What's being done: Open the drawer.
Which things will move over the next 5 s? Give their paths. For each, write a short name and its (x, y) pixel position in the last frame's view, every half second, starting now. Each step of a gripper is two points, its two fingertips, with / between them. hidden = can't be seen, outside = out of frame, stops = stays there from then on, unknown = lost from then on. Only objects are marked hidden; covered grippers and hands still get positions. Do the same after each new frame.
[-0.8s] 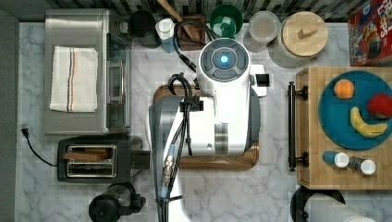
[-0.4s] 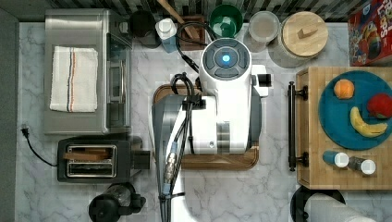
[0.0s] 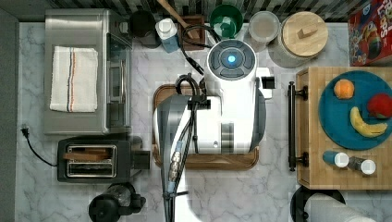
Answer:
gripper: (239, 113)/(216, 92) (244, 110)/(217, 96) (258, 117)/(228, 112) (272, 114)/(242, 114) (293, 117)/(263, 116) (302, 114)/(273, 113) (301, 110)/(272, 111) (304, 112)/(276, 113) (302, 125)/(276, 125) (299, 137)/(274, 136) (298, 137)/(273, 133)

